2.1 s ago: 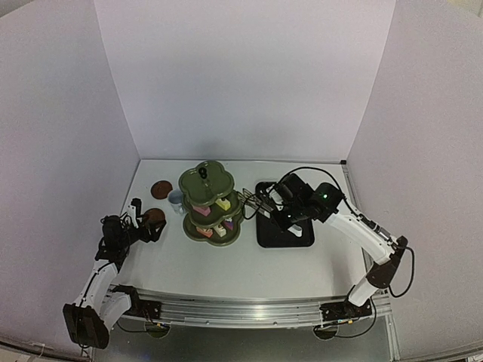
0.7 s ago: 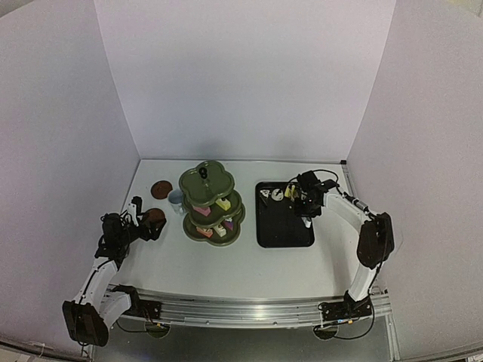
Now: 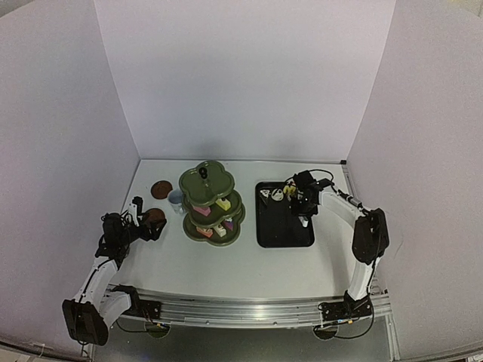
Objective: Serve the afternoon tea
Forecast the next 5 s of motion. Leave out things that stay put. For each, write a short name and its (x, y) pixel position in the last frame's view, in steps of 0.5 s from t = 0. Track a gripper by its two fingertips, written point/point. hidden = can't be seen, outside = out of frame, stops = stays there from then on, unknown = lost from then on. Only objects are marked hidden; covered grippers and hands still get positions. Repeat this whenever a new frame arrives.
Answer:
metal serving tongs: (297, 205) (297, 204) (298, 203) (296, 198) (268, 187) (255, 195) (251, 199) (255, 193) (268, 178) (281, 168) (291, 193)
yellow cake slice with berries: (290, 191) (291, 188) (291, 185) (285, 176) (241, 156) (224, 169) (217, 175) stops
right gripper: (292, 205)/(301, 203) (293, 204)/(301, 201) (293, 203)/(301, 201) (293, 201)/(301, 198) (270, 194)/(276, 189) (260, 203)/(264, 197) (256, 206)/(260, 200) (259, 201)/(264, 195) (270, 188)/(277, 182) (281, 178)/(290, 173) (288, 198)/(297, 193)

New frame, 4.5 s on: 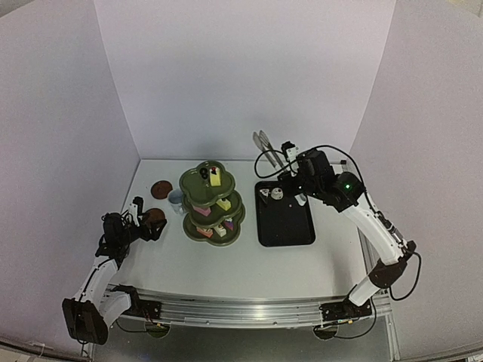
metal serving tongs: (280, 166) (290, 191) (297, 209) (293, 203) (289, 202) (291, 202) (291, 203) (291, 204) (265, 199) (235, 194) (212, 190)
round white cake: (277, 194) (277, 194) (277, 194) (277, 194) (277, 194) (277, 194) (278, 193) (278, 193) (246, 188) (209, 181) (181, 176)
right gripper: (280, 176)/(289, 171) (288, 196)/(297, 192) (292, 210)/(301, 206) (289, 205)/(298, 201) (286, 203)/(295, 200) (287, 203)/(296, 199) (288, 204)/(295, 200) (288, 204)/(295, 201) (265, 203)/(272, 198) (239, 201)/(245, 195) (219, 199)/(224, 193)

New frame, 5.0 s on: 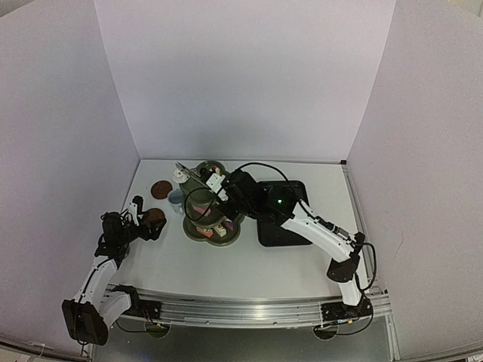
metal serving tongs: (212, 189) (217, 193) (222, 197) (220, 192) (227, 174) (268, 174) (282, 203) (277, 217) (275, 218) (271, 209) (264, 192)
round white cake: (180, 176) (185, 178) (190, 180) stops
chocolate cake slice with cream: hidden hidden hidden hidden hidden (264, 196) (264, 196) (264, 196) (264, 196) (256, 185) (242, 166)
right gripper: (219, 199)/(224, 193) (220, 201)/(226, 195) (222, 203)/(228, 196) (221, 200)/(227, 193) (229, 187)/(238, 181) (266, 186)/(277, 182) (278, 207)/(289, 204) (273, 218)/(283, 214) (271, 219)/(279, 215) (269, 212)/(276, 208) (266, 200)/(273, 196)

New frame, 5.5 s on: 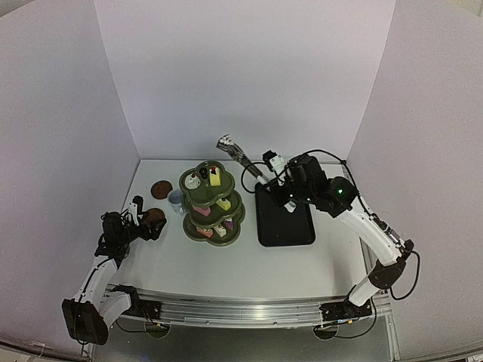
metal serving tongs: (257, 175) (244, 197) (238, 202) (237, 200) (237, 198) (254, 170) (280, 185) (291, 214) (291, 225) stops
chocolate cake slice with cream: (226, 145) (208, 177) (201, 186) stops
left gripper: (166, 219)/(149, 213) (166, 219)/(149, 213) (166, 219)/(149, 213) (166, 219)/(149, 213) (166, 219)/(149, 213) (166, 219)/(149, 213) (164, 219)/(147, 213) (162, 219)/(146, 213) (162, 221)/(148, 215) (152, 229)/(154, 223) (150, 229)/(155, 224)
right gripper: (263, 188)/(269, 183) (250, 206)/(255, 200) (245, 209)/(249, 203) (244, 208)/(248, 200) (243, 206)/(248, 199) (257, 182)/(265, 176) (277, 192)/(287, 188) (286, 213)/(297, 211) (285, 222)/(298, 221) (279, 216)/(301, 214) (281, 201)/(300, 196)

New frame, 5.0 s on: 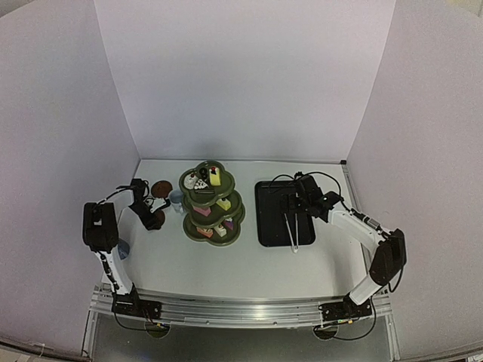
brown wooden saucer: (154, 218) (154, 218) (163, 247) (188, 260) (218, 259) (226, 263) stops
left gripper: (150, 229)/(155, 224) (149, 229)/(152, 225) (155, 257)/(158, 254) (178, 269)/(181, 266) (207, 267)/(209, 264) (214, 270)/(217, 267) (214, 271)/(220, 267) (196, 234)/(200, 227) (169, 187)/(169, 179) (157, 178)/(157, 171) (157, 189)/(159, 184)
right gripper: (281, 200)/(300, 195) (284, 197)/(301, 191) (287, 195)/(304, 188) (291, 200)/(303, 190) (298, 203)/(305, 192) (298, 204)/(304, 192) (296, 202)/(303, 191) (292, 198)/(299, 187) (286, 194)/(295, 183) (283, 192)/(293, 182) (282, 192)/(292, 182)

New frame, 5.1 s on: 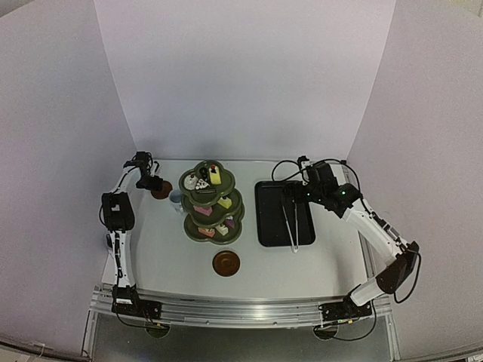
brown wooden saucer: (162, 190) (162, 190) (159, 217) (167, 244) (178, 255) (184, 258) stops
left gripper: (156, 191)/(159, 186) (155, 192)/(157, 189) (152, 216)/(154, 214) (161, 241)/(163, 239) (172, 251)/(174, 249) (176, 255)/(179, 252) (169, 248)/(174, 244) (153, 229)/(160, 225) (120, 212)/(128, 208) (108, 239)/(114, 239) (109, 246)/(115, 245)

